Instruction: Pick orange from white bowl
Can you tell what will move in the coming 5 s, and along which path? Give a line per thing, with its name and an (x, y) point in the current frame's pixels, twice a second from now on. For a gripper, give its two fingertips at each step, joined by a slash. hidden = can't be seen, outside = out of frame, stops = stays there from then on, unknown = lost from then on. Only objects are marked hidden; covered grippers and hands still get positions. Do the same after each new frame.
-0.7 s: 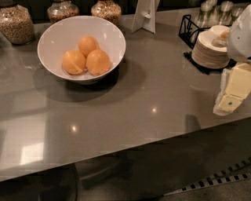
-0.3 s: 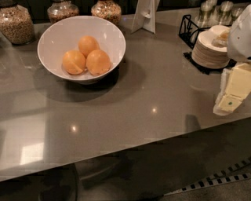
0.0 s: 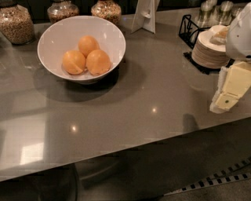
robot gripper with cream fingers: (216, 110)/(211, 40) (189, 93)/(193, 26) (160, 74)/(172, 15) (135, 59)/(151, 9) (121, 56)/(136, 11) (114, 58)/(127, 17) (105, 61)/(116, 26) (100, 63)/(110, 31) (94, 65)/(104, 35) (88, 68)/(98, 39) (88, 71)/(97, 43)

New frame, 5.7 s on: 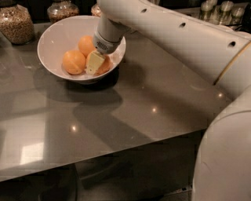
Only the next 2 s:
orange: (98, 62) (98, 62) (98, 62) (99, 58) (99, 54)
robot gripper with cream fingers: (89, 73)/(98, 47) (91, 74)/(100, 53) (91, 74)/(100, 53) (92, 70)/(101, 49) (92, 66)/(102, 45)

